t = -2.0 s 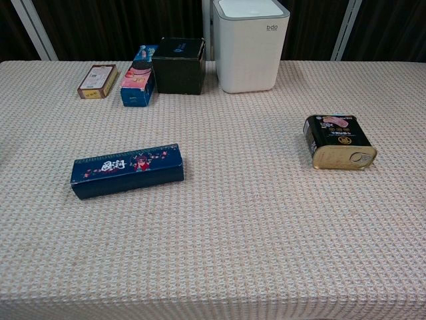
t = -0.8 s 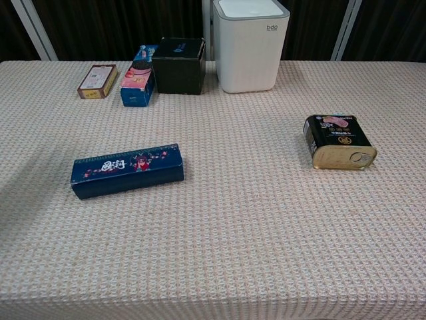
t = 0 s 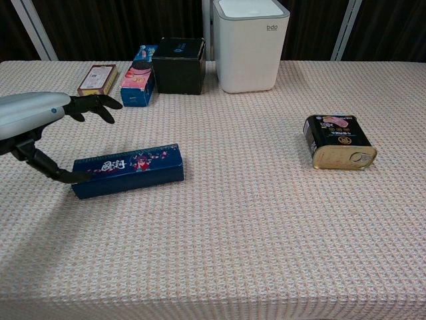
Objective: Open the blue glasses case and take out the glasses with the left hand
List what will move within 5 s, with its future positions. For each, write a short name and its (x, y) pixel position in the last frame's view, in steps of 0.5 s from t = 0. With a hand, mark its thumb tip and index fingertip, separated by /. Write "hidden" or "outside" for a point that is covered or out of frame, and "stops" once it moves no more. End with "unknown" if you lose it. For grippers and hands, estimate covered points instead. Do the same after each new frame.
blue glasses case: (127, 171) (127, 171) (127, 170) (128, 169) (129, 168) (125, 165) (122, 155) (124, 157) (124, 158) (120, 169) (118, 176)
left robot hand: (92, 175)/(122, 107) (100, 180)/(128, 123) (100, 181)/(126, 127) (101, 176)/(125, 130) (101, 173)/(122, 135) (98, 167)/(114, 134) (90, 156)/(108, 118) (93, 129)/(109, 84) (87, 184)/(114, 137) (82, 209)/(116, 162) (109, 183)/(139, 138)

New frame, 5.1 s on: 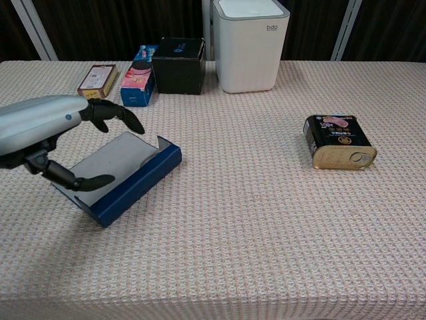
blue glasses case: (118, 178) (118, 178) (118, 178) (116, 179) (107, 178) (91, 177) (77, 184) (70, 194) (69, 207) (68, 212) (69, 213)
wire-rimmed glasses: hidden hidden hidden hidden hidden (114, 171) (100, 165) (83, 171) (77, 181) (75, 185) (75, 186)
left robot hand: (114, 178)/(143, 133) (151, 173)/(177, 119) (162, 163)/(186, 115) (162, 163)/(185, 121) (155, 156)/(175, 117) (129, 138)/(146, 105) (95, 132)/(113, 103) (62, 138)/(82, 113) (51, 147)/(71, 126) (53, 154)/(77, 130) (59, 171)/(89, 141)

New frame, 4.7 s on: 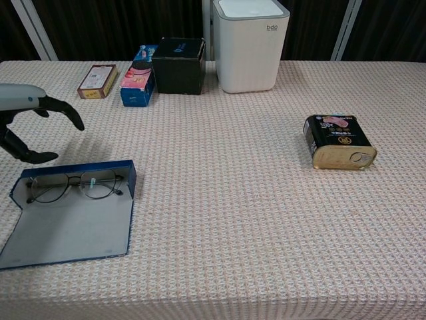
blue glasses case: (69, 213) (69, 213) (69, 213) (69, 213) (69, 212) (71, 208) (80, 184) (85, 175) (90, 167) (93, 162) (95, 158)
wire-rimmed glasses: (75, 186) (75, 186) (75, 186) (75, 186) (75, 185) (76, 181) (81, 160) (83, 167) (86, 170) (89, 166) (88, 166)
left robot hand: (57, 155)/(83, 129) (61, 182)/(93, 149) (79, 177)/(99, 153) (83, 174)/(98, 156) (85, 173)/(100, 150) (86, 169)/(99, 147) (90, 148)/(100, 126) (94, 141)/(104, 117) (97, 135)/(107, 109) (100, 131)/(111, 101) (101, 127)/(112, 96)

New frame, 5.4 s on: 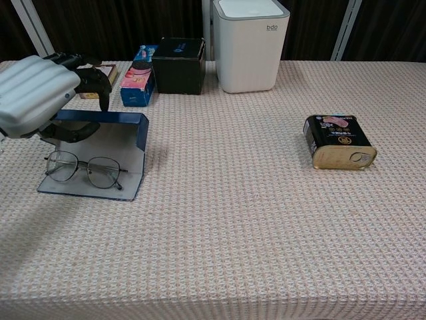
wire-rimmed glasses: (84, 170) (78, 175) (75, 174) (75, 174) (75, 174) (75, 174) (71, 177) (79, 180) (101, 200) (118, 232) (130, 225)
left robot hand: (99, 124)/(111, 92) (97, 128)/(110, 93) (95, 135)/(114, 88) (88, 134)/(102, 104) (68, 186)/(84, 160) (73, 185)/(87, 161) (75, 181)/(85, 155) (80, 182)/(91, 161) (99, 201)/(110, 183) (116, 231)/(130, 209) (113, 231)/(152, 158)

